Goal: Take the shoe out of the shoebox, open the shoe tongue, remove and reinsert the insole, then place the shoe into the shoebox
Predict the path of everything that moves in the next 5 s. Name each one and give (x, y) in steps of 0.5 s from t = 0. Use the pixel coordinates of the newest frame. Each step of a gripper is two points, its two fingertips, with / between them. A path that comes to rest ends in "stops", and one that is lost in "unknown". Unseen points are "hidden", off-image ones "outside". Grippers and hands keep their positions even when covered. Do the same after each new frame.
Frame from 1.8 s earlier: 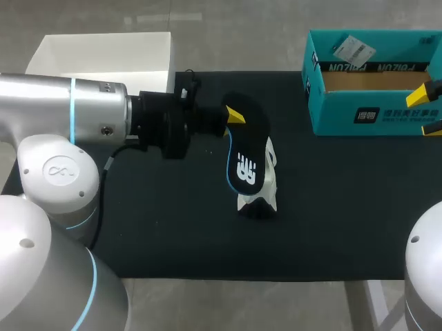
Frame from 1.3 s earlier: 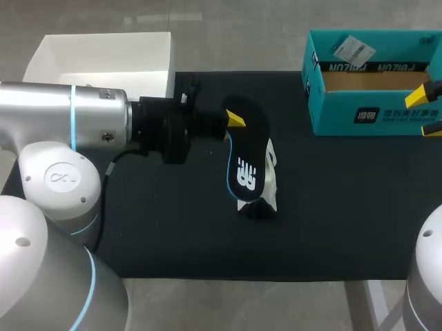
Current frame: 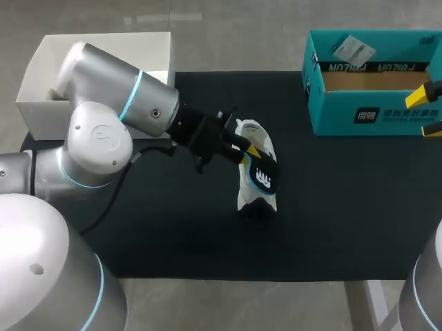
black insole with blue edge: (260, 170) (262, 168) (262, 177) (260, 184) (260, 179) (260, 175) (261, 173) (261, 172) (259, 170) (261, 172) (260, 167)
robot's left gripper: (258, 158)/(257, 159) (263, 160)/(262, 161) (263, 166)/(263, 167) (260, 177)/(259, 178) (257, 173)/(257, 174) (258, 169)/(258, 170) (257, 167)/(257, 169) (260, 164)/(258, 168) (262, 160)/(257, 172) (256, 172)/(256, 172) (256, 169)/(256, 169)

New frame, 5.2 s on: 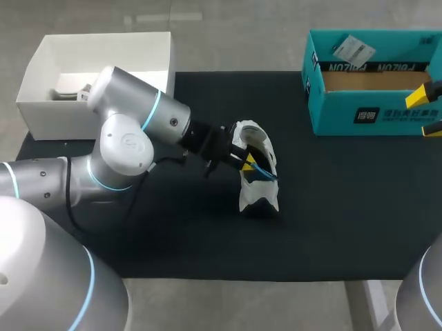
robot's left gripper: (255, 167)/(255, 168) (258, 164)/(258, 165) (261, 159)/(257, 170) (258, 170)/(258, 171) (255, 167)/(255, 167) (253, 163)/(253, 163) (260, 159)/(257, 168) (257, 169)/(256, 173) (257, 170)/(257, 170) (258, 178)/(258, 178) (262, 165)/(254, 178)

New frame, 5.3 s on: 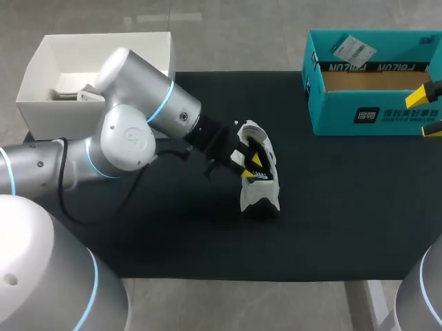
robot's left gripper: (260, 167)/(254, 175) (251, 165)/(251, 165) (251, 162)/(251, 162) (255, 167)/(255, 167) (257, 178)/(257, 178) (257, 187)/(257, 187) (253, 178)/(253, 178) (258, 190)/(258, 190) (262, 183)/(262, 183) (262, 193)/(262, 193) (262, 197)/(262, 197)

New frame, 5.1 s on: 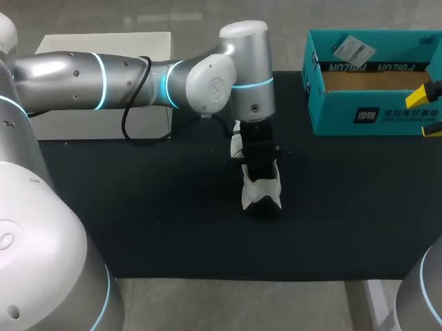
robot's left gripper: (264, 195)/(264, 195) (264, 191)/(264, 191) (259, 194)/(259, 194) (263, 185)/(263, 185) (255, 184)/(255, 184) (263, 175)/(263, 175) (259, 165)/(259, 165) (260, 161)/(260, 161) (258, 163)/(258, 163) (261, 159)/(254, 160) (270, 157)/(243, 162)

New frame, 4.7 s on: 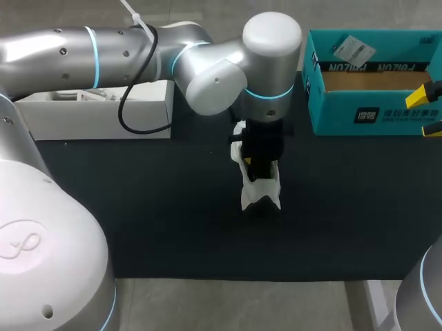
robot's left gripper: (266, 159)/(251, 161) (270, 156)/(242, 161) (269, 144)/(241, 150) (260, 121)/(240, 128) (243, 127)/(243, 127) (251, 142)/(251, 142) (252, 136)/(252, 136) (258, 148)/(258, 148) (251, 132)/(251, 132) (249, 135)/(249, 135) (254, 138)/(254, 138)

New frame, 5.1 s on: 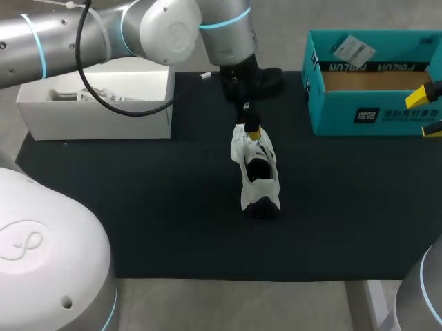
white sneaker with black heel: (257, 170) (257, 170) (257, 170) (257, 170) (257, 170) (257, 170) (257, 166) (259, 155) (259, 133) (259, 106) (257, 94)
robot's left gripper: (256, 139)/(256, 139) (260, 159)/(260, 159) (264, 173)/(265, 185) (266, 183)/(266, 198) (264, 189)/(265, 208) (262, 192)/(263, 212) (261, 198)/(262, 206) (264, 191)/(264, 194) (261, 168)/(261, 171) (257, 129)/(257, 132) (254, 126)/(253, 129)

